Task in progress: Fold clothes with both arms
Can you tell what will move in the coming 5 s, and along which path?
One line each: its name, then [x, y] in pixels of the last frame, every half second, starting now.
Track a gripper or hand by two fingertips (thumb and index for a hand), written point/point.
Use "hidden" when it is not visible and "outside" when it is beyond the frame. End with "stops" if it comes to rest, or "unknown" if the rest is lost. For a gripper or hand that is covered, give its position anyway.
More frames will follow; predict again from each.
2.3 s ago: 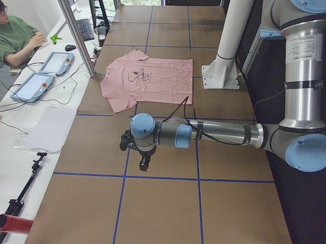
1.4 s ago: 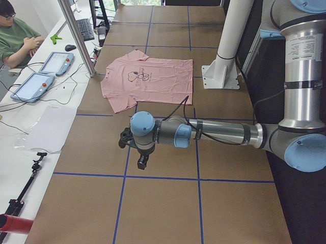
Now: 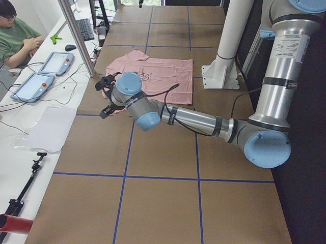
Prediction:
robot's left gripper: [105, 115]/[119, 105] [109, 116]/[123, 106] [110, 115]/[124, 105] [110, 115]/[124, 104] [110, 115]/[124, 104] [110, 115]/[124, 105] [110, 116]/[124, 105] [111, 117]/[125, 106] stops
robot's right gripper: [141, 9]/[140, 6] [134, 28]/[135, 24] [135, 42]/[136, 38] [136, 49]/[137, 45] [137, 51]/[138, 48] [137, 52]/[138, 48] [136, 52]/[137, 49] [136, 52]/[137, 49] [137, 51]/[137, 51] [134, 51]/[134, 51] [131, 55]/[131, 55]

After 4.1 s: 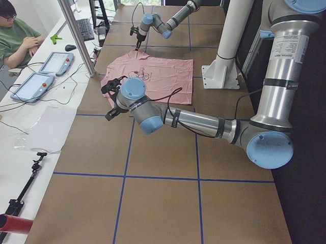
robot's left gripper: [111, 117]/[125, 107] [112, 118]/[125, 107] [112, 118]/[126, 108] [112, 119]/[125, 108] [112, 122]/[125, 111] [106, 114]/[115, 104] [107, 111]/[112, 104] [111, 111]/[115, 105] [113, 112]/[116, 107] [115, 111]/[116, 110] [116, 110]/[116, 110]
robot's right gripper: [137, 51]/[137, 51] [133, 51]/[133, 51] [131, 57]/[131, 57] [131, 64]/[131, 63] [128, 61]/[130, 55] [127, 39]/[127, 33] [132, 18]/[130, 14] [135, 15]/[133, 12] stops

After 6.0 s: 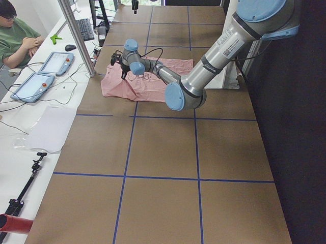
robot's left gripper: [123, 80]/[123, 80] [127, 77]/[128, 75] [130, 80]/[134, 71] [141, 84]/[146, 74] [162, 95]/[166, 84] [178, 102]/[179, 95] [186, 104]/[186, 98] [188, 104]/[189, 100] [190, 105]/[190, 101] stops
robot's right gripper: [135, 15]/[133, 11] [135, 15]/[133, 11] [142, 24]/[140, 21] [165, 42]/[166, 38] [186, 53]/[187, 49] [191, 54]/[191, 50] stops

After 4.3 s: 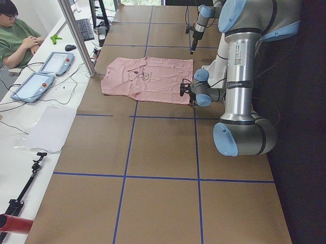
pink t-shirt: [149, 80] [149, 80] [149, 80] [149, 80] [149, 80] [149, 80] [149, 80] [150, 79] [151, 78] [153, 77] [157, 78]
hand on the left: [34, 37]/[38, 43] [33, 37]/[38, 43] [31, 41]/[35, 47] [27, 53]/[27, 59] [22, 65]/[20, 70] [21, 71]/[17, 76] [23, 66]/[21, 71] [23, 67]/[20, 72] [23, 68]/[19, 74] stops
hand on the right: [31, 49]/[33, 55] [30, 49]/[32, 55] [28, 51]/[29, 58] [22, 58]/[22, 65] [16, 65]/[15, 72] [12, 69]/[11, 75] stops
robot's left gripper: [190, 105]/[190, 102] [190, 104]/[190, 103] [190, 102]/[190, 101] [190, 101]/[190, 100] [190, 100]/[190, 100] [190, 100]/[190, 100] [190, 100]/[190, 100] [190, 100]/[190, 99] [193, 94]/[193, 94] [202, 68]/[202, 68] [196, 62]/[196, 61]
robot's right gripper: [191, 55]/[192, 51] [191, 55]/[192, 51] [191, 59]/[192, 55] [192, 61]/[193, 58] [193, 62]/[193, 59] [192, 62]/[192, 59] [191, 62]/[191, 60] [191, 61]/[191, 61] [190, 56]/[190, 56] [194, 37]/[194, 37] [192, 34]/[192, 34]

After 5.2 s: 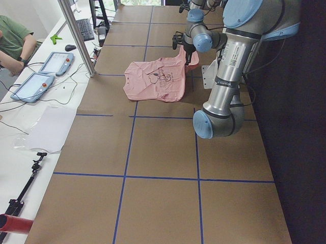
pink t-shirt: [159, 78] [155, 80] [152, 81] [150, 81] stops
robot's left gripper: [188, 65]/[188, 64] [166, 72]/[166, 72] [152, 79]/[152, 79] [139, 93]/[139, 92] [137, 99]/[137, 99] [138, 97]/[139, 92] [152, 95]/[155, 85] [167, 101]/[167, 92] [171, 102]/[171, 96] [174, 101]/[174, 97] [174, 100]/[174, 98]
robot's right gripper: [186, 36]/[186, 36] [163, 40]/[163, 39] [147, 45]/[147, 45] [138, 55]/[138, 55] [137, 57]/[137, 57] [136, 58]/[137, 54] [138, 48]/[138, 43] stops

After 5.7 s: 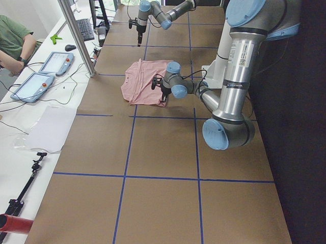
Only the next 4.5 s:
pink t-shirt: [147, 83] [138, 88] [130, 94] stops
hand on the left: [23, 68]/[18, 75] [23, 68]/[18, 75] [22, 68]/[18, 75] [23, 68]/[18, 75] [19, 62]/[15, 67] [11, 49]/[9, 50] [3, 37]/[2, 33] [2, 34]/[1, 29] stops
robot's left gripper: [163, 102]/[163, 102] [131, 110]/[131, 110] [102, 114]/[102, 114] [97, 116]/[102, 111] [97, 116]/[105, 108] stops
robot's right gripper: [139, 47]/[139, 41] [139, 48]/[139, 42] [139, 48]/[139, 42] [138, 50]/[139, 45] [133, 65]/[136, 60] [134, 74]/[136, 70] [137, 76]/[138, 72] [138, 77]/[139, 73] [139, 76]/[139, 75] [140, 74]/[140, 73]

